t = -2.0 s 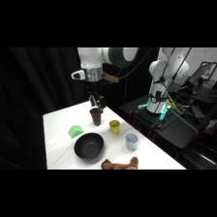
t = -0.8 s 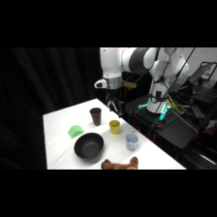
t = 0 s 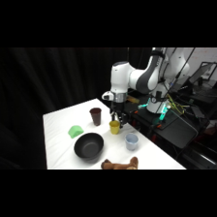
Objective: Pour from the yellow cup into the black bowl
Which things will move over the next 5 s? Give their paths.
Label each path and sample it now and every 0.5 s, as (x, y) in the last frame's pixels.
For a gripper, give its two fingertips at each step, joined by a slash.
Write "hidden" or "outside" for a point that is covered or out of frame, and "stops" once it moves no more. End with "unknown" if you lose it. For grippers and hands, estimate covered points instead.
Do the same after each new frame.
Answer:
yellow cup: (115, 127) (114, 127) (114, 127) (111, 127) (109, 123) (103, 130) (97, 137) (92, 142) (96, 139) (100, 135) (99, 133)
gripper: (113, 121)/(121, 128) (112, 124)/(118, 131) (113, 129)/(115, 132) (113, 130)/(114, 131) (111, 126)/(112, 126) (107, 120)/(107, 121) (103, 132)/(104, 132) (97, 143)/(98, 143) (104, 135)/(105, 135) (110, 131)/(110, 130) (103, 131)/(104, 130)

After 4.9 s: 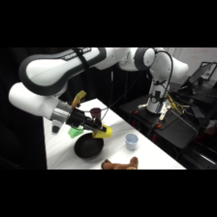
yellow cup: (102, 132) (80, 135) (61, 131) (76, 125) (90, 120) (103, 117) (107, 117) (108, 121) (110, 127) stops
gripper: (105, 130)/(106, 130) (83, 134)/(84, 134) (65, 131)/(65, 132) (71, 129)/(71, 129) (90, 123)/(91, 123) (108, 118)/(108, 119) (110, 119)/(110, 119) (109, 122)/(110, 123) (113, 129)/(113, 130) (113, 130)/(115, 131) (111, 126)/(120, 131)

